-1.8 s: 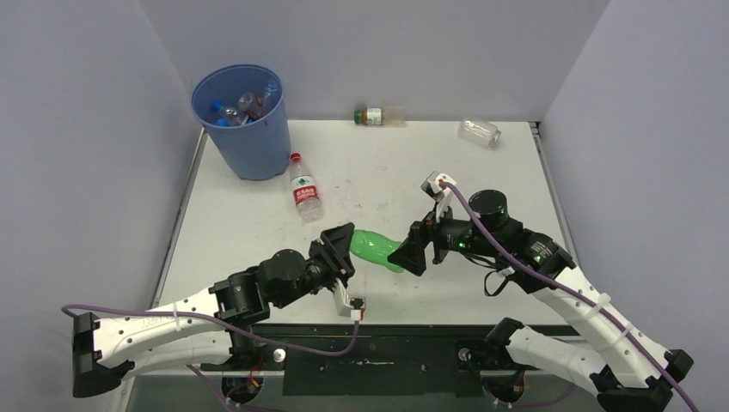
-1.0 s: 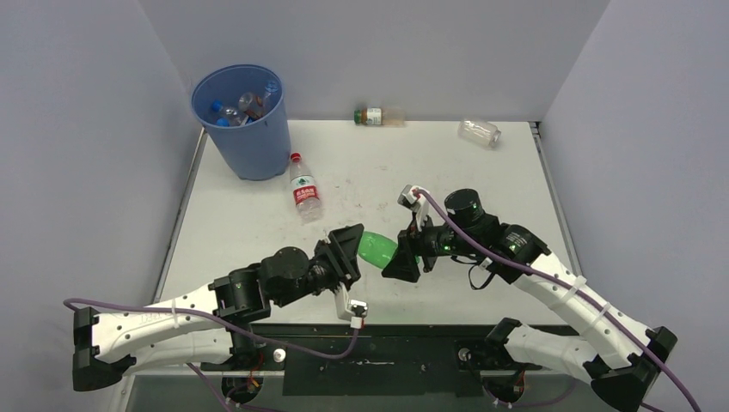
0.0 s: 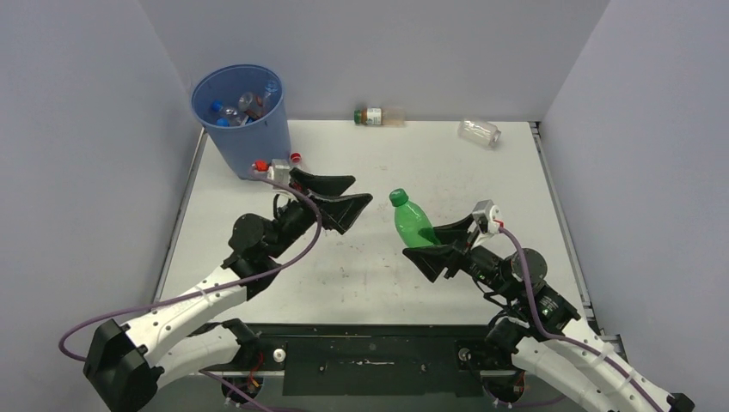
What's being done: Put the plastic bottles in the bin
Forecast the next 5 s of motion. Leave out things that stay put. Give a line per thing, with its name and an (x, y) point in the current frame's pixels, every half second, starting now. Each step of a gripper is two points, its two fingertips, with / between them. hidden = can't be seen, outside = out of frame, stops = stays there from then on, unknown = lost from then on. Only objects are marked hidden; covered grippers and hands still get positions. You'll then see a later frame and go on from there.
green plastic bottle: (415, 224) (409, 219) (406, 219) (404, 220) (256, 75) (232, 72) (234, 74) (238, 86) (241, 99) stops
robot's left gripper: (354, 177)/(370, 194) (378, 182)/(384, 202) (393, 186)/(400, 197) (396, 187)/(400, 193) (222, 48)/(235, 47) (203, 51)/(216, 48) (206, 57)/(217, 54) (210, 52)/(241, 43) (231, 52)/(269, 40) (247, 182)/(282, 175) (238, 210)/(273, 208)
robot's right gripper: (405, 247)/(417, 230) (399, 242)/(411, 226) (395, 242)/(406, 227) (391, 248)/(408, 226) (404, 244)/(425, 224) (404, 263)/(426, 255) (401, 259)/(426, 253) (403, 256)/(429, 251) (394, 236)/(421, 231) (339, 217)/(366, 211) (301, 209)/(327, 198)

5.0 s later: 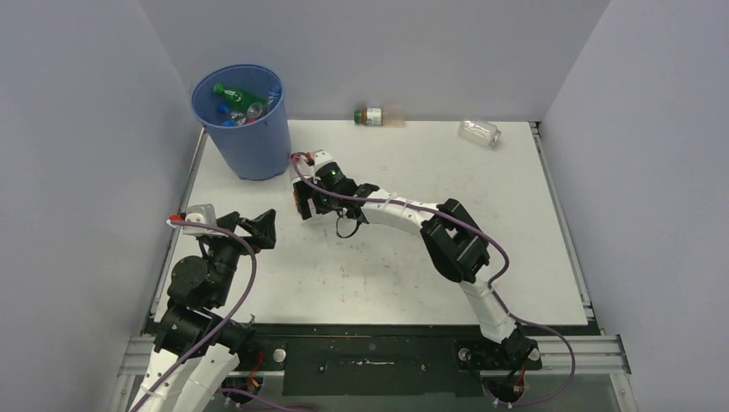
clear bottle with red cap and label: (304, 189) (304, 188) (314, 183) (344, 191) (358, 229) (356, 239) (357, 247) (358, 250) (354, 250) (319, 233) (304, 210)
robot's left gripper: (238, 211)/(273, 209) (238, 210)/(273, 208) (239, 211)/(274, 209) (240, 211)/(274, 210) (303, 203)/(321, 215) (328, 199)/(339, 216) (335, 192)/(345, 203) (345, 200)/(349, 203) (342, 201)/(346, 205) (307, 184)/(315, 196) (294, 171)/(304, 180)
robot's right gripper: (300, 210)/(325, 198) (298, 215)/(324, 202) (310, 212)/(325, 206) (339, 226)/(355, 218) (357, 275)/(368, 258) (354, 288)/(363, 270) (358, 290)/(367, 271) (361, 291)/(371, 272) (350, 295)/(370, 262) (346, 273)/(367, 243) (353, 261)/(379, 236)

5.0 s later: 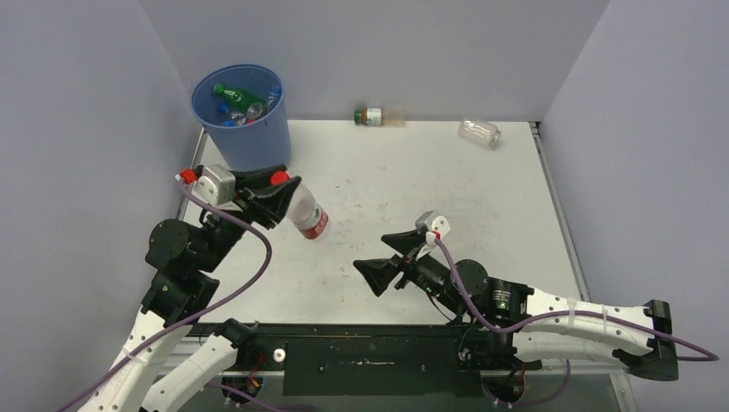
clear bottle with red cap and label: (303, 208) (257, 111) (224, 88) (221, 95) (227, 98) (236, 85) (249, 69) (248, 80) (247, 92) (247, 90) (249, 81)
robot's left gripper: (289, 166)/(301, 174) (217, 65)/(234, 64) (167, 35)/(181, 30) (183, 62)/(195, 57) (199, 73)/(210, 69) (198, 73)/(209, 69) (217, 40)/(229, 37) (231, 53)/(242, 51) (230, 63)/(241, 60) (232, 65)/(243, 63) (222, 54)/(233, 52)
robot's right gripper: (355, 260)/(381, 236) (371, 267)/(400, 250) (375, 266)/(405, 249) (384, 254)/(415, 242) stops

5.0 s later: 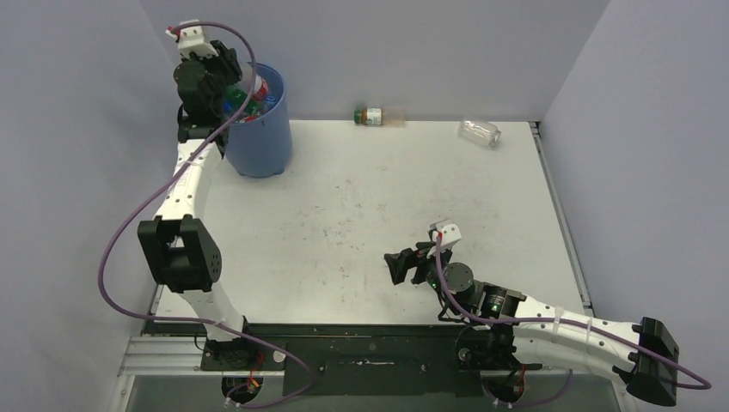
clear bottle with red cap and label: (249, 81) (241, 97) (244, 107) stops
robot's left gripper: (219, 52)/(231, 50) (215, 68)/(227, 66) (232, 92)/(243, 90) (226, 98)/(244, 94) (197, 93)/(234, 82) (265, 133)/(304, 138) (266, 198)/(300, 199) (270, 199)/(303, 199) (274, 201)/(307, 201) stops
robot's right gripper: (386, 254)/(417, 243) (384, 256)/(414, 244) (387, 255)/(417, 243) (388, 256)/(417, 243) (388, 256)/(418, 244) (382, 220)/(414, 218) (450, 156)/(467, 178) (488, 140)/(494, 166) (485, 129)/(486, 153) (483, 114)/(481, 138) (483, 111)/(479, 131)

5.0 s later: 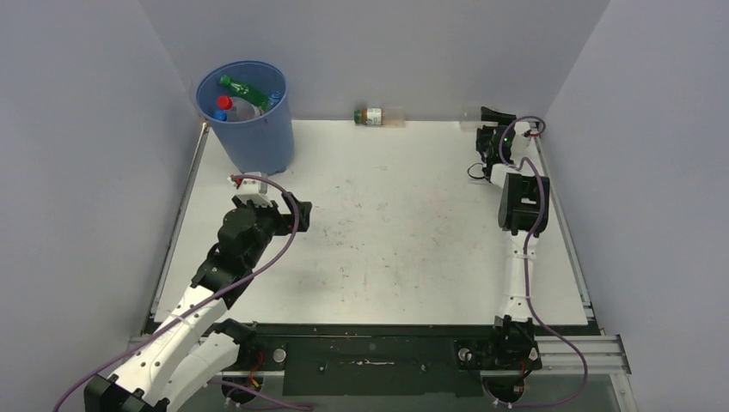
clear jar with silver lid: (481, 120) (483, 118) (482, 123) (461, 138) (402, 167) (356, 214) (355, 243) (356, 249) (356, 248) (357, 248) (350, 226)
robot's left gripper: (277, 203)/(309, 202) (277, 203)/(309, 202) (278, 203)/(310, 202) (274, 201)/(306, 200) (254, 199)/(284, 191) (309, 189)/(329, 198) (344, 211)/(353, 231) (348, 216)/(364, 235) (354, 226)/(366, 246) (360, 232)/(367, 247) (347, 207)/(354, 224)
robot's right gripper: (483, 111)/(479, 131) (480, 106)/(477, 127) (477, 116)/(475, 129) (469, 137)/(469, 152) (397, 168)/(406, 176) (358, 235)/(368, 220) (358, 262)/(367, 244) (359, 269)/(367, 249) (360, 267)/(368, 247) (357, 273)/(369, 246) (358, 253)/(376, 226)

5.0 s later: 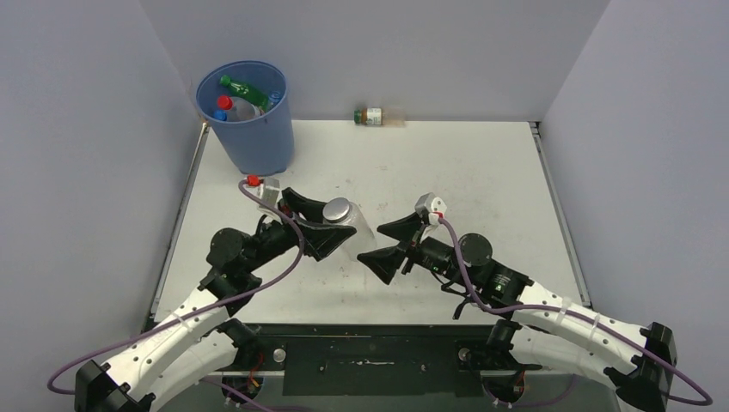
clear jar with silver lid: (350, 226) (350, 222) (346, 228) (348, 234) (350, 234) (331, 205) (305, 155) (283, 118) (261, 82) (252, 72) (254, 84)
robot's left gripper: (348, 209)/(355, 226) (347, 204)/(351, 215) (332, 201)/(339, 215) (337, 201)/(340, 212) (338, 201)/(341, 209) (311, 166)/(318, 170) (260, 118)/(273, 118) (201, 47)/(222, 40) (219, 31)/(240, 27) (226, 42)/(254, 36) (206, 29)/(246, 17)
robot's right gripper: (359, 254)/(377, 227) (349, 243)/(362, 225) (348, 251)/(361, 230) (349, 254)/(361, 232) (348, 256)/(362, 232) (356, 255)/(372, 227) (371, 250)/(388, 222) (388, 246)/(412, 231) (388, 255)/(413, 242) (386, 253)/(412, 241) (387, 240)/(415, 231)

